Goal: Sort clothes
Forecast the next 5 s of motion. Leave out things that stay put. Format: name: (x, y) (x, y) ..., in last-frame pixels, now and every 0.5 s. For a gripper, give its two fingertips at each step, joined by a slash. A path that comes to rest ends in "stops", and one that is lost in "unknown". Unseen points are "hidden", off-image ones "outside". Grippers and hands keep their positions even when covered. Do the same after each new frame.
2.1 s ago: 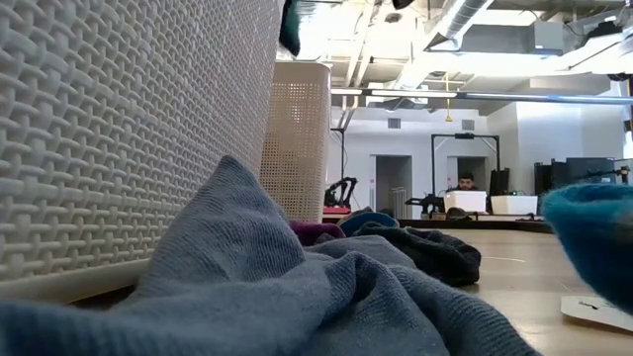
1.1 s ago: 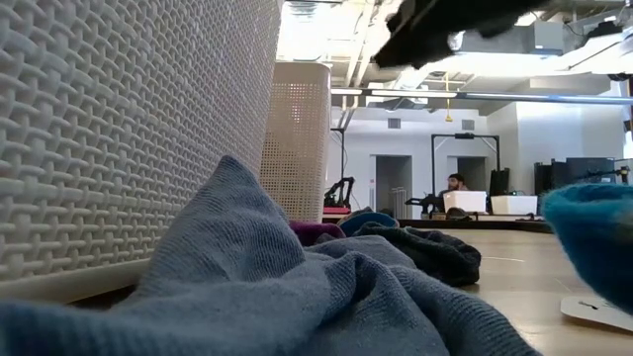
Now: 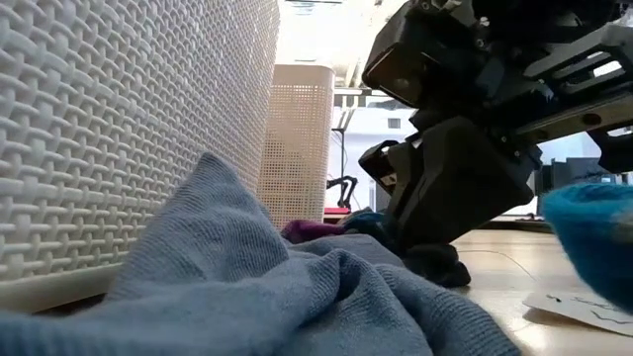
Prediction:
dark sock with magenta toe: (381, 251) (385, 177) (381, 30) hidden hidden hidden hidden hidden hidden hidden hidden
black robot gripper: (390, 259)/(382, 249) (409, 165)/(400, 161) (405, 12)/(398, 14) outside outside outside outside outside outside outside outside

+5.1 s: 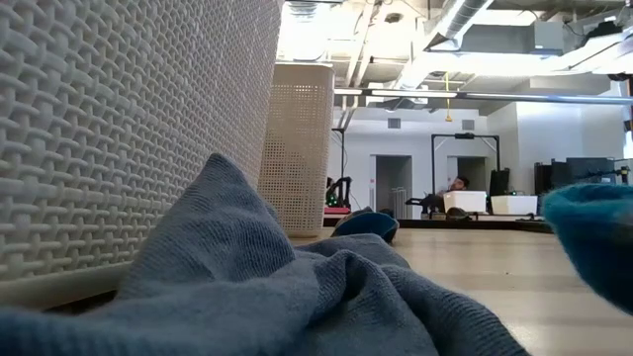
black robot gripper: outside outside outside outside outside outside outside outside outside (608, 33)/(535, 51) (631, 84)/(561, 100)

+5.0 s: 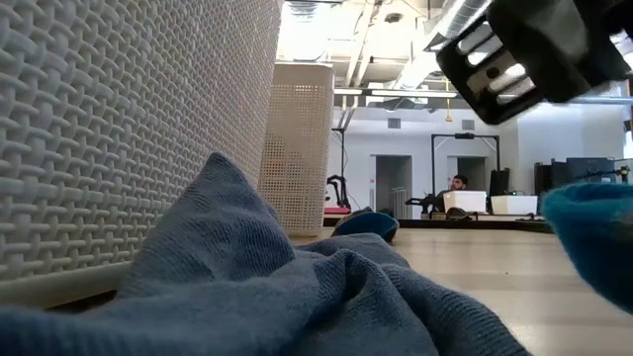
grey and teal sock: (598, 242) (585, 261) (562, 293) (564, 253) (533, 161) (445, 70) (358, 8) hidden hidden (315, 6) hidden
black robot gripper: (631, 84)/(561, 100) (625, 202)/(582, 190) (613, 292)/(579, 279) (608, 222)/(579, 215) outside outside outside outside outside outside outside

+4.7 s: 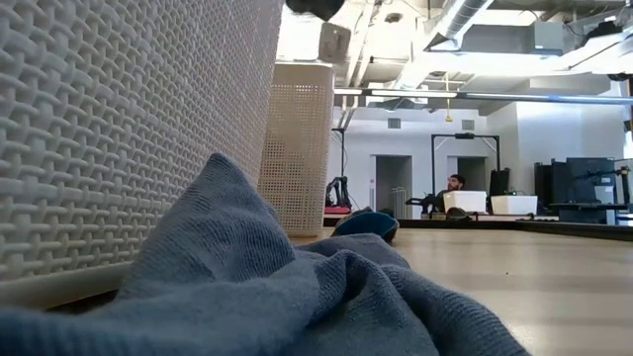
black robot gripper: outside outside outside outside (471, 10)/(474, 14) (472, 24)/(476, 30) (445, 35)/(451, 43) (428, 24)/(450, 39) (428, 15)/(462, 47) (421, 74)/(441, 104) (373, 213)/(365, 202)

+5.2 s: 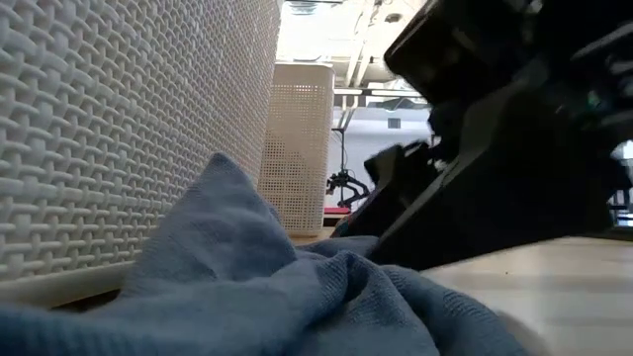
blue-grey ribbed sock: (264, 288) (279, 284) hidden hidden hidden hidden hidden hidden (390, 3) (354, 14) (318, 14)
black robot gripper: (354, 269)/(334, 241) (354, 262)/(346, 252) outside outside outside outside outside outside outside outside outside

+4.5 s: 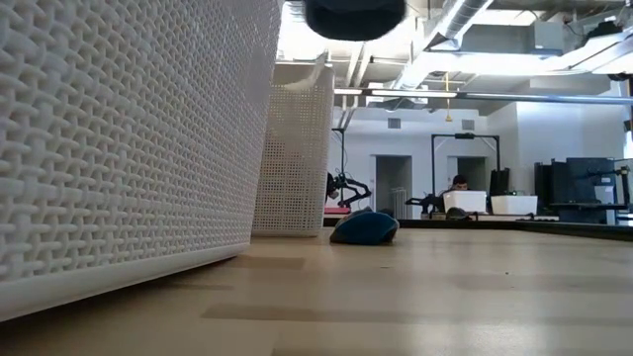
blue-grey ribbed sock: (354, 14) (318, 14) (283, 15) (281, 20) (280, 27) (280, 28) hidden hidden hidden hidden hidden
black robot gripper: outside outside (603, 2)/(559, 18) (631, 34)/(592, 54) (631, 51)/(584, 68) (614, 48)/(570, 58) (559, 51)/(542, 61) (504, 54)/(514, 64) (444, 78)/(451, 83) (413, 115)/(418, 119) (384, 169)/(391, 174)

